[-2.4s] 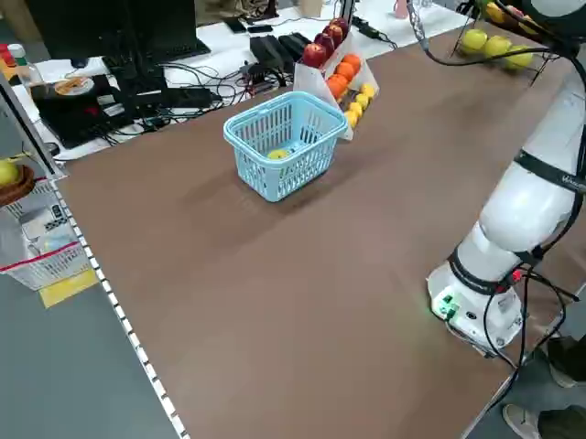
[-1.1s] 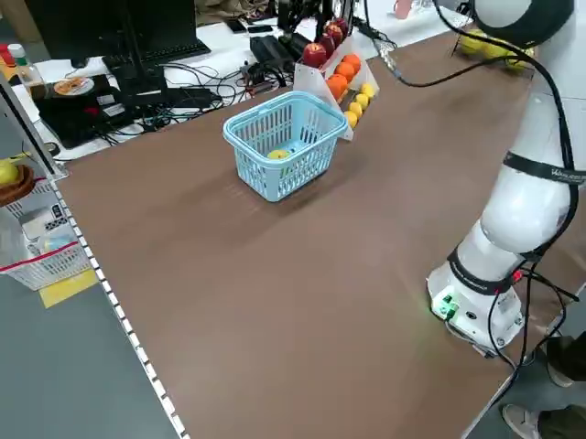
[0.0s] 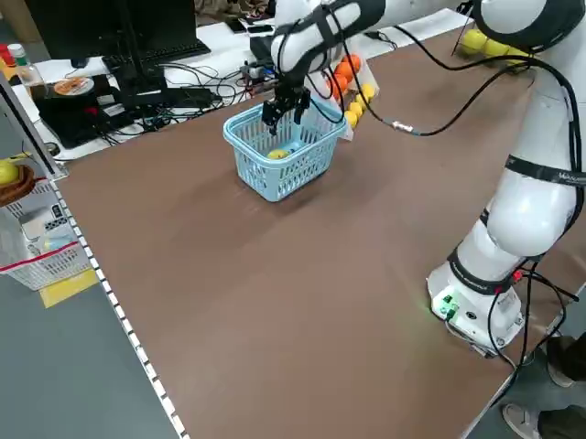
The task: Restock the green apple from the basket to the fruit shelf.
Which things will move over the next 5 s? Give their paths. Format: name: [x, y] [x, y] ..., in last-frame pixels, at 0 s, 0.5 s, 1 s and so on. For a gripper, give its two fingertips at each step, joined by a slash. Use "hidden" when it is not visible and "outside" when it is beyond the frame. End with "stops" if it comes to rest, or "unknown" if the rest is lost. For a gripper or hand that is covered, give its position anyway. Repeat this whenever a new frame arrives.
green apple: [278, 161] [278, 161] [278, 161] [278, 161] [278, 161] [279, 160] [280, 160] [284, 152] [304, 119] [325, 85] [341, 58]
black robot gripper: [273, 134]/[298, 123] [269, 144]/[294, 134] [266, 154]/[290, 145] [263, 162]/[286, 153] [262, 160]/[286, 151] [265, 162]/[287, 153] [268, 164]/[289, 156] [275, 160]/[294, 151] [294, 127]/[314, 117] [314, 93]/[335, 82] [342, 65]/[363, 52]

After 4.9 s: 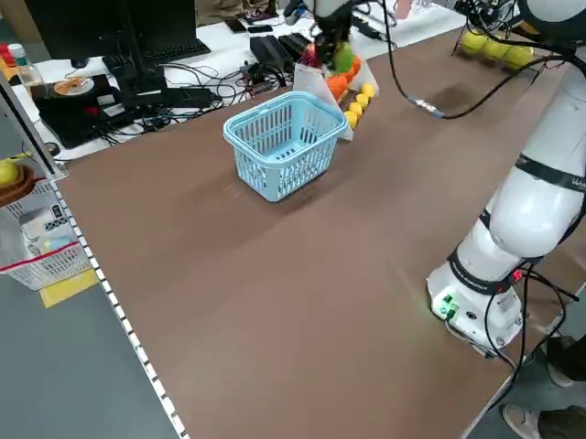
green apple: [341, 58] hidden hidden hidden hidden [478, 33] [475, 33] [472, 31] [472, 21] [473, 11] [477, 7]
black robot gripper: [330, 67]/[351, 54] [390, 56]/[410, 44] [451, 44]/[470, 34] [484, 38]/[503, 28] [477, 39]/[496, 30] [471, 40]/[492, 31] [466, 40]/[490, 31] [462, 40]/[488, 31] outside outside outside

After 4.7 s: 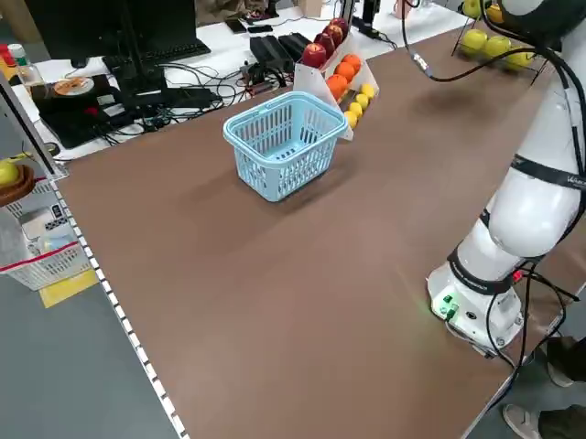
green apple: [473, 7] [480, 7] [486, 6] stops

